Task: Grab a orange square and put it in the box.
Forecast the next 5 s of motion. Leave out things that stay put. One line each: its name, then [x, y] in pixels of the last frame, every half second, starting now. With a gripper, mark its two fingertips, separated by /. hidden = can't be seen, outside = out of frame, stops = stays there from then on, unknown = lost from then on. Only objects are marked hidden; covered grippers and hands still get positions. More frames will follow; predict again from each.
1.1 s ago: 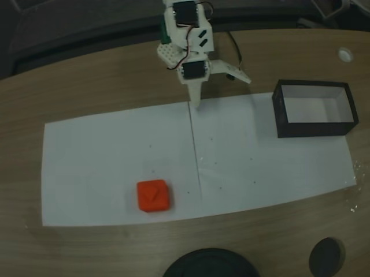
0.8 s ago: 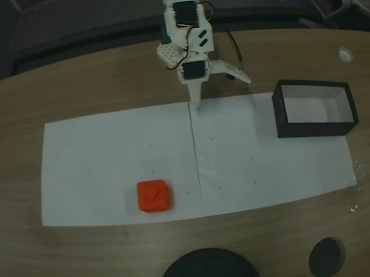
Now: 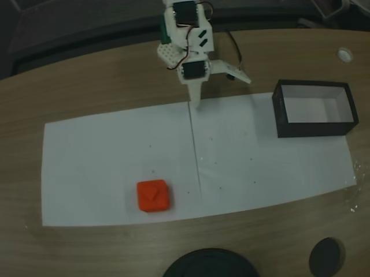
orange cube: [153, 196] [153, 196] [153, 196] [153, 196] [153, 196] [153, 196] [153, 196] [154, 192] [191, 152] [279, 66] [314, 42]
gripper: [199, 116]/[199, 116] [199, 116]/[199, 116] [199, 116]/[199, 116] [202, 114]/[202, 115] [199, 86]/[199, 97] [185, 164]/[187, 146] [157, 204]/[163, 179] [155, 210]/[159, 190] [172, 205]/[173, 190] [316, 58]/[301, 57] [329, 34]/[317, 35]

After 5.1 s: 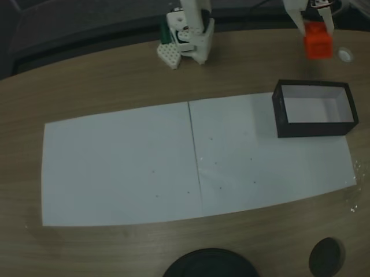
orange cube: [318, 41] [336, 88] [331, 88] [332, 84] [333, 87] [334, 104] stops
gripper: [336, 35]/[324, 36] [354, 85]/[342, 84] [351, 83]/[338, 82] [351, 79]/[339, 77] [351, 79]/[336, 77] [350, 85]/[343, 83] [270, 50]/[270, 50] outside outside [185, 95]/[185, 95] [191, 121]/[191, 121]

